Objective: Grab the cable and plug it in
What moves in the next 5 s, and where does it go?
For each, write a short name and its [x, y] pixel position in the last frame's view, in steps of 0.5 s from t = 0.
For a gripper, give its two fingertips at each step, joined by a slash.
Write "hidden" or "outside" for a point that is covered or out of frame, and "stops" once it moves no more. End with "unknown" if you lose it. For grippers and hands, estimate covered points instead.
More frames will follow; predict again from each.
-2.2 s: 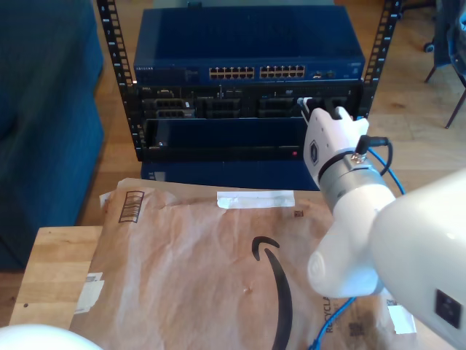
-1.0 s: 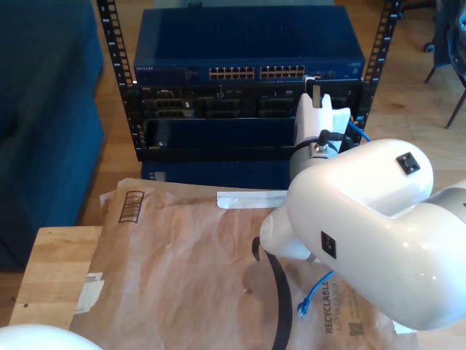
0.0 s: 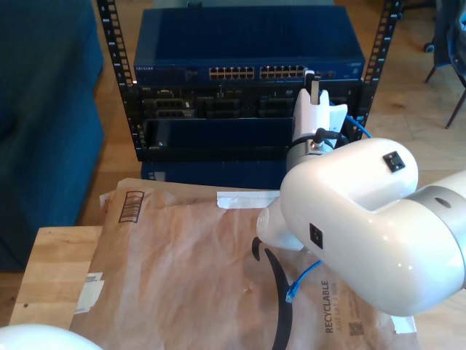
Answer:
robot's right gripper: [308, 79]/[308, 83] [305, 79]/[304, 83] [304, 79]/[303, 83] [302, 79]/[302, 83] [303, 78]/[302, 81] [304, 72]/[303, 76] [307, 78]/[306, 82] [310, 78]/[309, 82] [321, 84]/[320, 87] [310, 74]/[310, 78] [311, 84]/[311, 87]

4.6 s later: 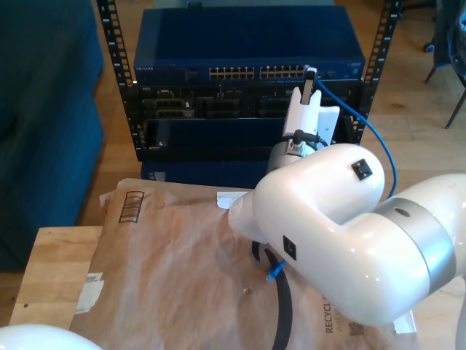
blue ethernet cable: [344, 182] [342, 183] [336, 181] stops
robot's right gripper: [310, 76]/[309, 80] [307, 81]/[306, 85] [300, 81]/[300, 85] [300, 80]/[299, 84] [300, 78]/[300, 81] [301, 78]/[300, 81] [301, 77]/[301, 81] [301, 77]/[301, 80] [299, 78]/[299, 81] [297, 77]/[297, 80] [297, 74]/[296, 77]

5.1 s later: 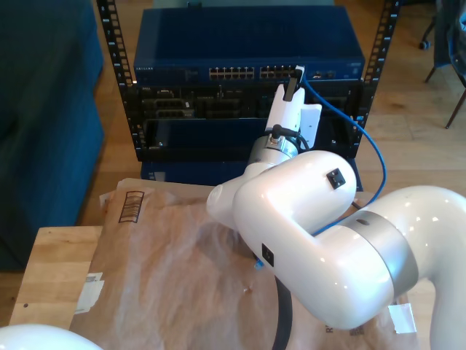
blue ethernet cable: [333, 179] [333, 178] [333, 178] [332, 179] [330, 181] [325, 185] stops
robot's right gripper: [296, 74]/[296, 78] [295, 73]/[295, 83] [299, 76]/[298, 85] [298, 77]/[297, 79] [307, 72]/[306, 81] [323, 93]/[322, 112] [359, 97]/[358, 135] outside outside outside outside

